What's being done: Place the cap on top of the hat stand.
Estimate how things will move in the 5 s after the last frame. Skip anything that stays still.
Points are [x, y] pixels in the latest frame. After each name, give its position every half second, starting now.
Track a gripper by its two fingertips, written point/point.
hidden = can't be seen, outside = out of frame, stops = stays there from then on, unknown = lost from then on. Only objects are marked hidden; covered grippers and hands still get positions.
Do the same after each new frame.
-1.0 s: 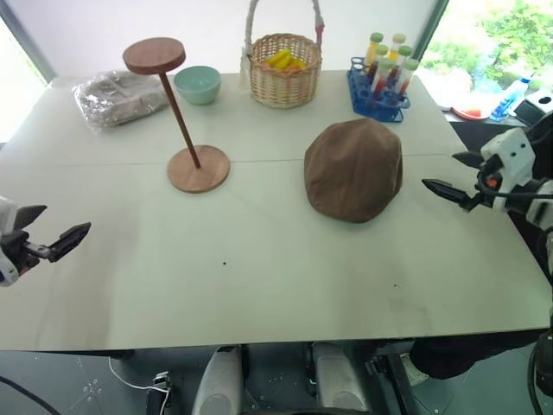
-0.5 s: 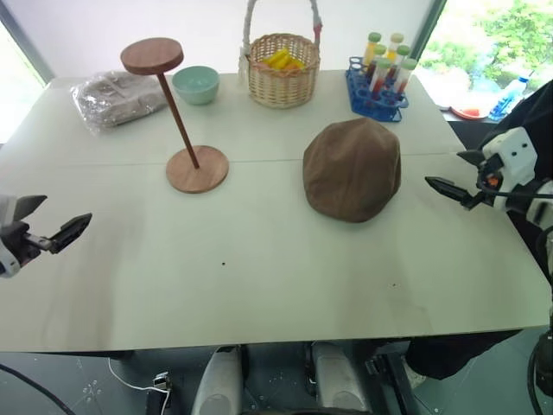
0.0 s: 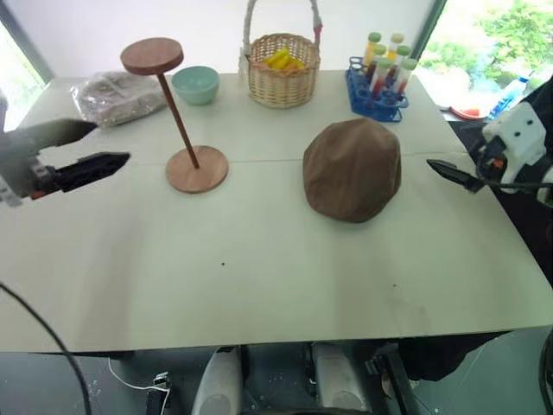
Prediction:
brown flat cap: [352, 169] [352, 169] [352, 169] [352, 168] [353, 167] hidden hidden hidden [114, 66] [113, 66] [135, 77]
left gripper: [98, 125]/[130, 155] [198, 164]/[197, 207] [214, 168]/[211, 209] [217, 160]/[216, 202] [189, 147]/[181, 178] [119, 122]/[91, 124] outside outside outside outside [64, 105]/[17, 143]
right gripper: [462, 147]/[426, 161] [383, 195]/[360, 215] [355, 202]/[344, 227] [351, 188]/[345, 209] [348, 195]/[346, 203] outside outside outside [145, 72]/[143, 83] [140, 67]/[139, 86] [159, 65]/[164, 111]

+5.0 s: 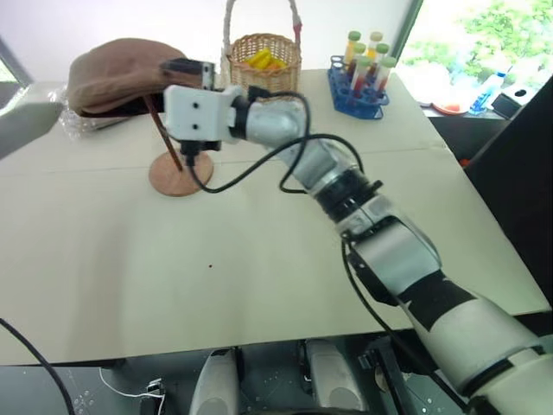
brown flat cap: [135, 77] [145, 76] [143, 76] [146, 76] [148, 75] [148, 72] [142, 64] [136, 77] [126, 66] [134, 85] [146, 94]
left gripper: [64, 105]/[17, 143] [78, 86]/[121, 131] [115, 49]/[154, 119] [139, 61]/[161, 105] [153, 76]/[157, 85] [135, 67]/[136, 77] [110, 53]/[110, 71] [107, 82]/[105, 97] [95, 75]/[96, 88] [94, 95]/[102, 123] [68, 94]/[106, 147]
right gripper: [159, 65]/[164, 111] [288, 21]/[264, 88] [348, 83]/[334, 111] [351, 84]/[336, 114] [354, 80]/[339, 112] [359, 70]/[344, 102] [356, 72]/[342, 101] [361, 72]/[347, 101] [360, 78]/[346, 107] [357, 74]/[345, 104] [357, 73]/[345, 104]

